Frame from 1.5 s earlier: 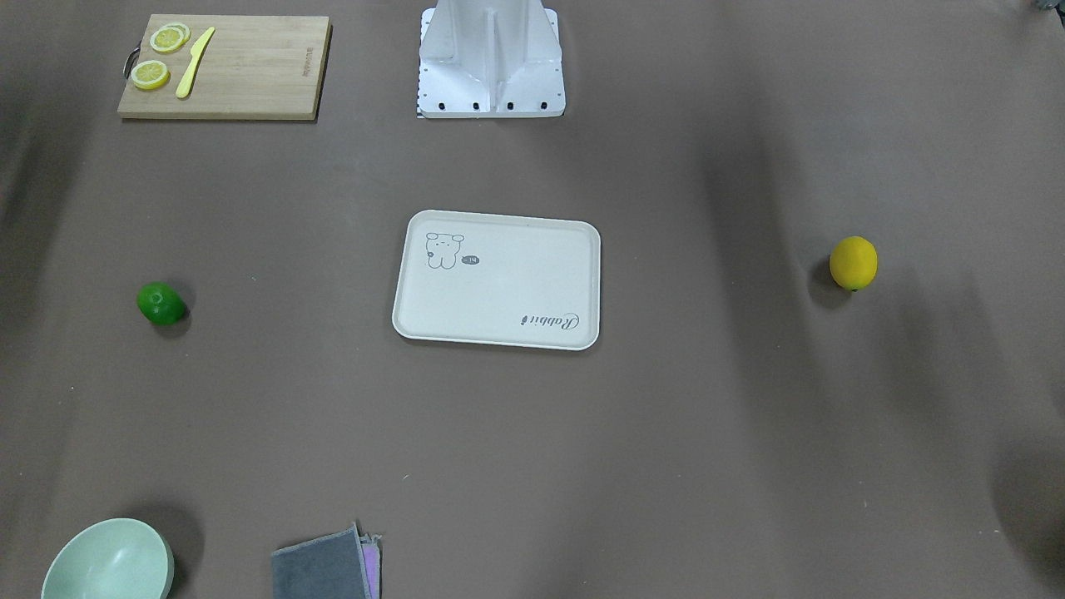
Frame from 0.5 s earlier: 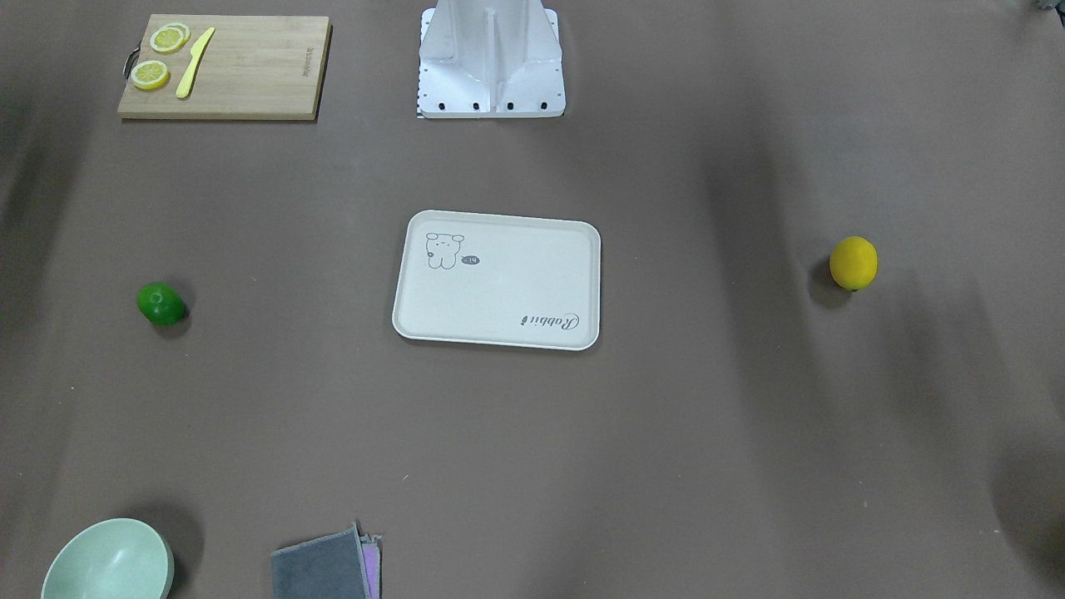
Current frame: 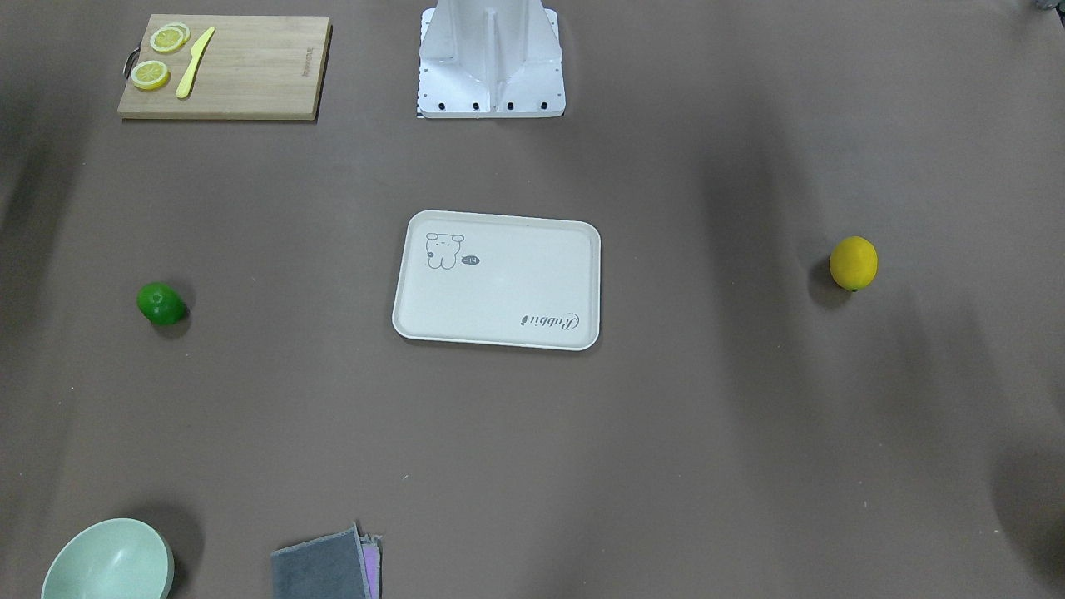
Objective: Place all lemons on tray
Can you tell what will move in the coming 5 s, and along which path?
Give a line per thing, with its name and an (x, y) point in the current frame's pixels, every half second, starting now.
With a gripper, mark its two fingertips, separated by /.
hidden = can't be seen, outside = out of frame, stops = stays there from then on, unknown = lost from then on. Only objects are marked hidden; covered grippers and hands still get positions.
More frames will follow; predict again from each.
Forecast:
yellow lemon: (854, 263) (854, 263) (854, 263) (854, 263) (854, 263) (854, 263) (854, 263) (851, 260) (847, 255) (851, 238) (856, 220)
green lemon: (161, 303) (161, 303) (161, 303) (161, 303) (161, 303) (161, 303) (161, 303) (166, 301) (176, 296) (234, 286) (297, 275)
robot's left gripper: outside outside outside/(1007, 204) (979, 226)/(922, 231) (924, 238)/(869, 241) (898, 252)/(846, 251) (879, 259)/(830, 259) (865, 260)/(832, 260) (862, 253)/(829, 252) (870, 234)/(836, 233) (871, 211)/(834, 209)
robot's right gripper: outside outside outside (34, 292)/outside (117, 297)/(55, 294) (176, 293)/(117, 296) (193, 302)/(135, 306) (192, 310)/(152, 315) (202, 305)/(166, 310) (267, 292)/(232, 297) (343, 279)/(308, 285)

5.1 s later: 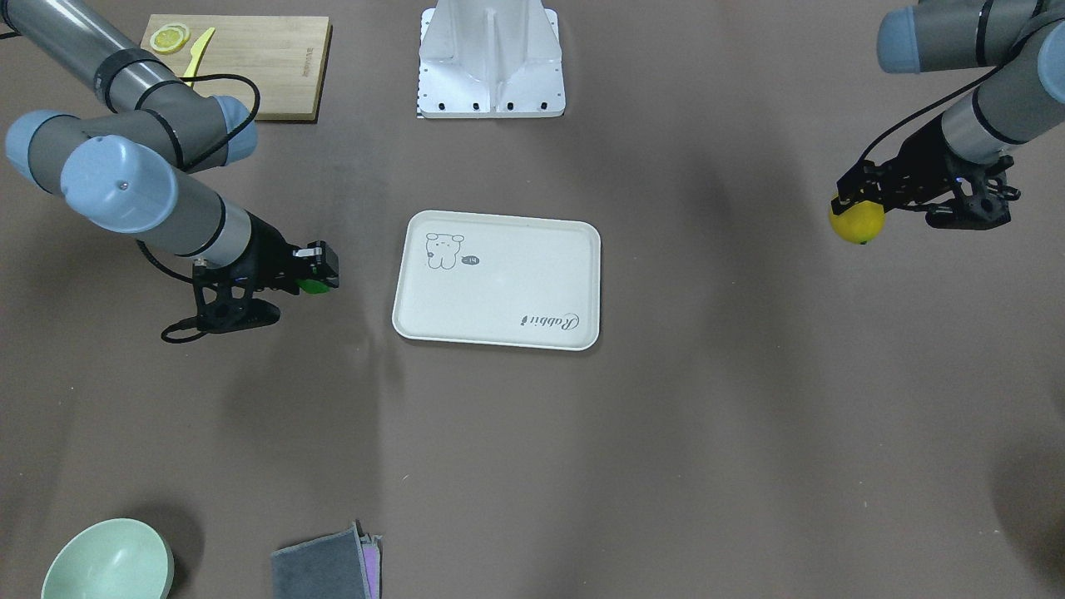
yellow lemon: (857, 216) (805, 221) (753, 226) (692, 227) (611, 216) (540, 212) (524, 238) (513, 256) stops
green lemon: (311, 273) (356, 274) (400, 275) (432, 277) stops
robot's left gripper: (866, 210)/(828, 209) (829, 221)/(785, 221) (779, 223)/(734, 226) (715, 213)/(671, 218) (625, 197)/(583, 204) (556, 202)/(517, 212) (534, 232)/(498, 243) (533, 243)/(487, 256) (554, 244)/(499, 259) (673, 251)/(614, 263) (830, 257)/(770, 265)
robot's right gripper: (363, 274)/(328, 282) (438, 266)/(405, 277) (453, 273)/(410, 288) (368, 303)/(311, 318) (242, 307)/(186, 324) (166, 261)/(109, 286) (65, 261)/outside outside outside outside outside

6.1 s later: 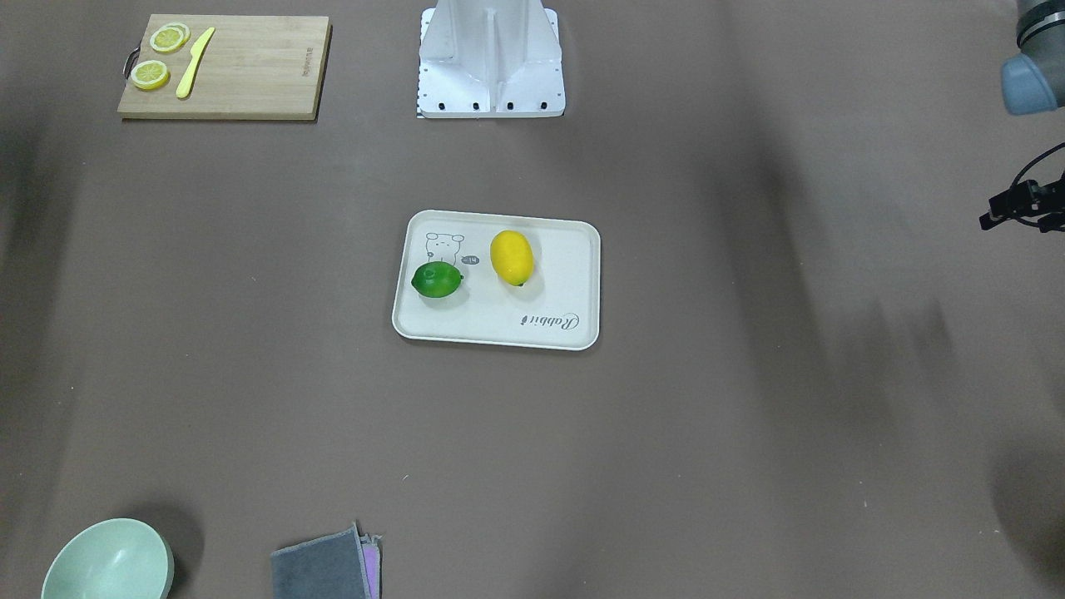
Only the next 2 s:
robot's left gripper: (1038, 228)/(984, 225) (1063, 190)/(1010, 185) outside/(1028, 163) outside/(1048, 156) outside/(1056, 156)

